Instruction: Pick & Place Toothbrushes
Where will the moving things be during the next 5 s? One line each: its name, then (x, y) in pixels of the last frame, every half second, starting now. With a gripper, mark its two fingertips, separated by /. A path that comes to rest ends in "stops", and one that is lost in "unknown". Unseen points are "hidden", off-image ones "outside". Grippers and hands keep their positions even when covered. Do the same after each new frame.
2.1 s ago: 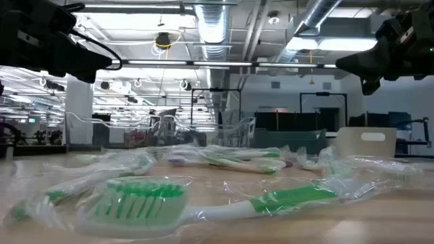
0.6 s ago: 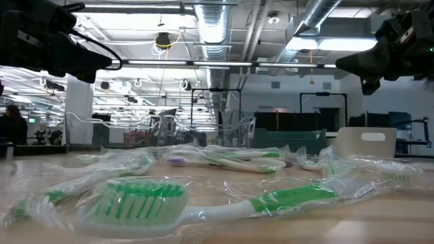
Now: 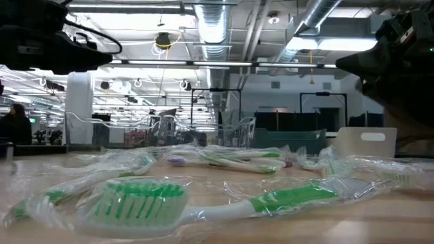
robot's left gripper: (112, 61)/(112, 61) (113, 52)/(113, 52) outside outside outside outside outside outside outside outside outside
robot's right gripper: (336, 65)/(336, 65) (336, 65)/(336, 65) (336, 65)/(336, 65) (333, 54)/(333, 54) (355, 11)/(355, 11) (359, 10)/(359, 10) outside outside outside outside outside

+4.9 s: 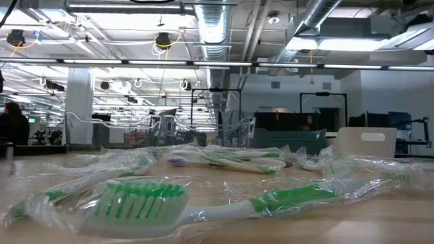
wrapped green toothbrush: (336, 170) (336, 170) (336, 170) (336, 170) (336, 170) (336, 170) (336, 170) (336, 170) (337, 171) (343, 172) (346, 174)
robot's right gripper: outside outside (377, 59)/(377, 59) (352, 85)/(352, 92) (338, 102)/(346, 111) (337, 113)/(346, 121) (338, 140)/(348, 148) (333, 140)/(353, 153) (329, 147)/(349, 158) (339, 162)/(360, 172) (348, 166)/(361, 172)

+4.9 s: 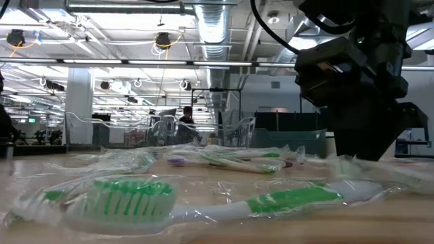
wrapped green toothbrush: (373, 170) (368, 170) (368, 169) (366, 168) (365, 167) (367, 168) (368, 159) (354, 111) (340, 63) (347, 76) (347, 101)
wrapped green and white toothbrush: (222, 205) (222, 205) (224, 205) (225, 205) (225, 205) (225, 205) (227, 205) (235, 204) (243, 203) stops
wrapped green toothbrush: (347, 174) (340, 174) (334, 174) (331, 174) (330, 174) (334, 174) (340, 174) (350, 174) (360, 173) stops
robot's right gripper: (346, 165)/(362, 173) (357, 168)/(358, 169) (369, 169)/(369, 169) (360, 165)/(371, 171) (354, 166)/(373, 176) (361, 178)/(370, 182) (386, 181)/(387, 181) (362, 106)/(363, 107) (320, 51)/(321, 52) (345, 81)/(345, 81) (346, 104)/(346, 104)

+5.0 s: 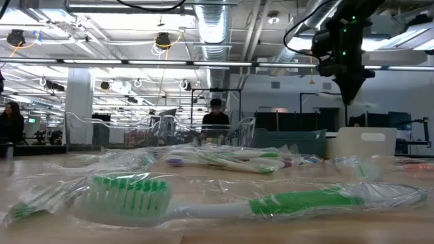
wrapped green toothbrush: (347, 101) (347, 104) (348, 105) (348, 105) (354, 109) (359, 114) (359, 116) (358, 118) (357, 122) (357, 127) (360, 133)
robot's right gripper: (346, 104)/(346, 104) (346, 108)/(347, 108) (347, 108)/(348, 108) (347, 108)/(348, 108) (349, 109)/(350, 109) (360, 118)/(360, 118) (358, 118)/(358, 118) (365, 125)/(366, 125) (352, 126)/(352, 126) (357, 128)/(358, 127) (356, 128)/(357, 127)

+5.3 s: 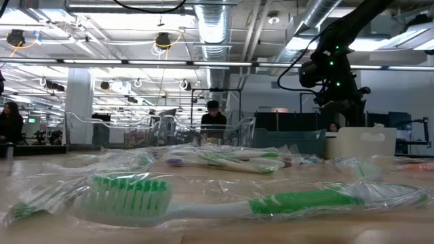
robot's right gripper: (356, 128)/(357, 127) (358, 130)/(363, 126) (360, 134)/(366, 130) (363, 134)/(366, 131) (370, 132)/(371, 130) (377, 131)/(378, 130) (382, 134)/(382, 133) (380, 132)/(380, 131) (381, 132)/(381, 132) (379, 134)/(379, 134) (352, 120)/(352, 120)

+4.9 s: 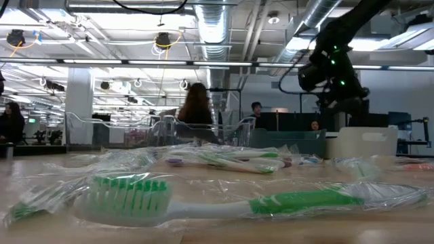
wrapped green and white toothbrush: (244, 203) (244, 203) (244, 203) (244, 203) (244, 203) (244, 203) (244, 203) (250, 201) (255, 199) hidden hidden
wrapped green toothbrush: (361, 173) (361, 173) (361, 173) (361, 173) (361, 173) (361, 173) (361, 173) (361, 173) (355, 172) (338, 171) (321, 170)
robot's left gripper: outside outside outside outside outside outside outside (281, 133)/(318, 109) (262, 238)/outside (247, 213)/(248, 213) outside
robot's right gripper: (364, 128)/(364, 128) (318, 68)/(318, 68) (323, 4)/(323, 4) outside outside outside outside outside outside outside outside

